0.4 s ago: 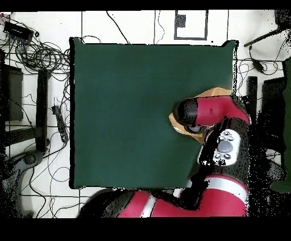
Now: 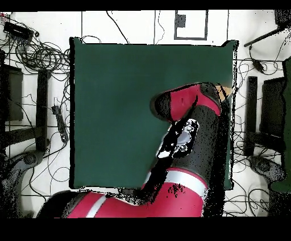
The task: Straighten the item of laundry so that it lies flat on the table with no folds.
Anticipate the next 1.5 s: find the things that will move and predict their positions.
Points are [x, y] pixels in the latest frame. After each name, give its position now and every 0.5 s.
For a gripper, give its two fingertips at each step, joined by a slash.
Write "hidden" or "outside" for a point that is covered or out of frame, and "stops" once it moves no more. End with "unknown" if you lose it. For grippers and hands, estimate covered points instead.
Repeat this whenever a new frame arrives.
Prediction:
tan cloth: [205, 115] [209, 117] [206, 121] [195, 117]
gripper: [209, 121]/[209, 121] [211, 122]/[211, 122] [209, 127]/[209, 127] [203, 124]/[203, 124]

